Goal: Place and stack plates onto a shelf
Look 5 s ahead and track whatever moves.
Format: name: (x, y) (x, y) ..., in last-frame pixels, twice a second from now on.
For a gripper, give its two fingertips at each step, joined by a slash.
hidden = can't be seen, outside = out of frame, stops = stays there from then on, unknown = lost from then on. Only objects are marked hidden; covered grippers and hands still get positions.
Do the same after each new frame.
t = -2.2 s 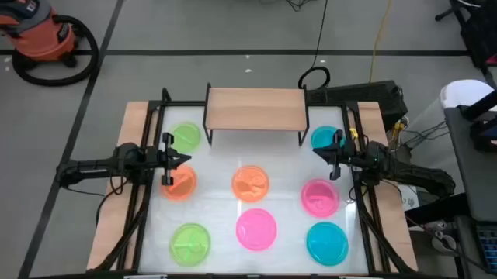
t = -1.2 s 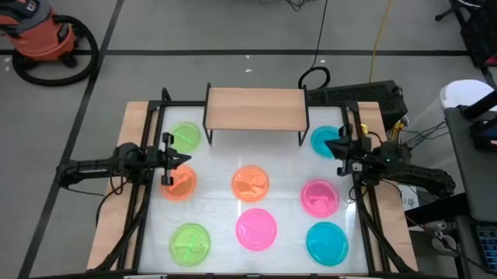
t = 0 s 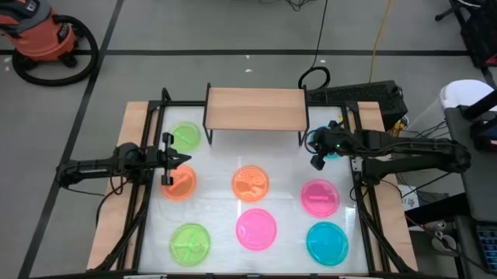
teal plastic plate: (328, 142) (328, 142) (328, 142) (328, 142) (328, 142) (327, 140) (326, 132) (317, 104) (287, 105) (283, 111) (283, 111)
robot's right gripper: (309, 144)/(309, 144) (312, 148)/(312, 148) (313, 157)/(315, 153) (315, 157)/(320, 150) (318, 154)/(322, 150) (319, 153)/(319, 153) (317, 138)/(317, 138) (306, 105)/(306, 105) (280, 120)/(280, 120) (276, 125)/(276, 125) (274, 125)/(275, 123)

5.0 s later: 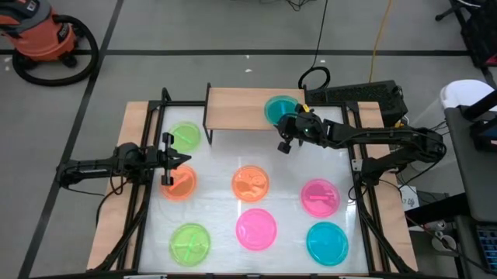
robot's left gripper: (191, 158)/(191, 158) (191, 158)/(191, 158) (191, 157)/(191, 158) (188, 156)/(188, 156) (199, 150)/(199, 150) (206, 161)/(206, 161) (206, 162)/(206, 162) (196, 150)/(198, 154) (193, 145)/(196, 149) stops
robot's right gripper: (274, 125)/(275, 123) (265, 148)/(266, 141) (270, 169)/(270, 161) (284, 172)/(284, 164) (288, 170)/(288, 161) stops

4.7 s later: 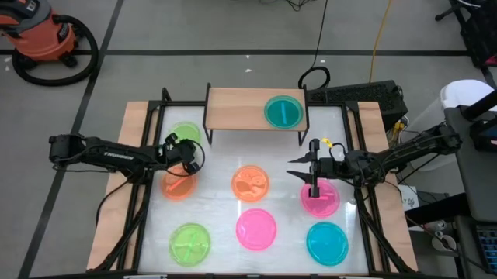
green plastic plate: (184, 137) (184, 136) (186, 136) (177, 123) (201, 103) (261, 108) (275, 109) (283, 111) stops
robot's left gripper: (192, 147)/(195, 151) (191, 145)/(194, 149) (195, 145)/(195, 146) (191, 132)/(191, 132) (220, 115)/(220, 115) (269, 126)/(269, 126) (285, 132)/(285, 134) (273, 123)/(275, 130) (240, 153)/(241, 161) (226, 159)/(227, 167) (226, 159)/(228, 167)
robot's right gripper: (287, 170)/(287, 162) (287, 171)/(287, 162) (287, 171)/(287, 162) (287, 169)/(287, 161) (287, 169)/(287, 161) (298, 171)/(297, 162) (307, 176)/(306, 167) (306, 177)/(305, 168) (299, 189)/(298, 181) (309, 231)/(307, 225) (312, 235)/(310, 229)

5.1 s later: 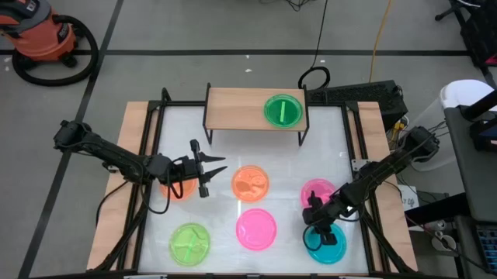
teal plastic plate: (325, 243) (325, 243) (324, 242) (320, 240) (315, 246) (291, 222) (279, 130) (284, 103) (282, 106) (283, 111) (283, 111)
robot's left gripper: (226, 159)/(228, 167) (226, 159)/(228, 167) (226, 160)/(228, 168) (227, 159)/(228, 167) (227, 157)/(228, 165) (227, 157)/(228, 165) (227, 157)/(228, 165) (226, 156)/(228, 163) (226, 156)/(228, 163) (226, 156)/(228, 164) (211, 200)/(209, 207)
robot's right gripper: (311, 234)/(310, 228) (308, 230)/(307, 225) (310, 226)/(309, 221) (311, 225)/(310, 222) (309, 226)/(309, 226) (293, 198)/(293, 198) (302, 111)/(302, 111) (301, 92)/(301, 92) (298, 94)/(299, 94) (295, 105)/(298, 99) (297, 136)/(297, 127)

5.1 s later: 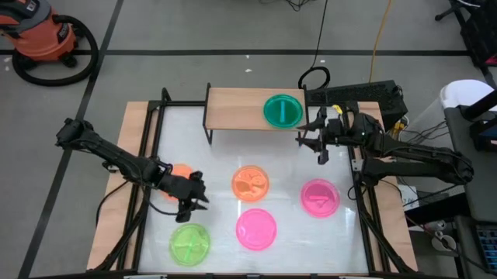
green plastic plate: (189, 244) (189, 244) (189, 244) (193, 248) (221, 221) (266, 138) (277, 111) (280, 108) (282, 112) stops
robot's left gripper: (208, 203)/(206, 210) (203, 221)/(201, 227) (201, 224)/(200, 230) (199, 230)/(199, 230) (224, 205)/(224, 205) (253, 114)/(253, 114) (271, 96)/(271, 96) (269, 94)/(269, 94) (269, 91)/(271, 94) (259, 87)/(262, 92) (246, 113)/(248, 121)
robot's right gripper: (296, 137)/(296, 128) (295, 139)/(295, 130) (295, 140)/(295, 130) (295, 139)/(295, 130) (295, 141)/(295, 131) (300, 139)/(300, 129) (300, 139)/(300, 130) (300, 140)/(300, 130) (300, 140)/(300, 130) (301, 149)/(300, 140) (296, 155)/(296, 145)

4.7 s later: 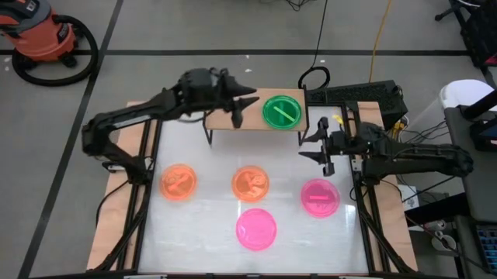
robot's left gripper: (256, 90)/(258, 97) (239, 122)/(241, 130) (223, 137)/(224, 144) (221, 137)/(222, 144) (221, 139)/(222, 146) stops
robot's right gripper: (299, 152)/(298, 142) (292, 156)/(292, 147) (290, 161)/(290, 152) (301, 168)/(303, 160) (306, 171)/(309, 165) (316, 186)/(319, 181) (312, 185)/(314, 179) (310, 175)/(313, 169) (311, 177)/(314, 172) stops

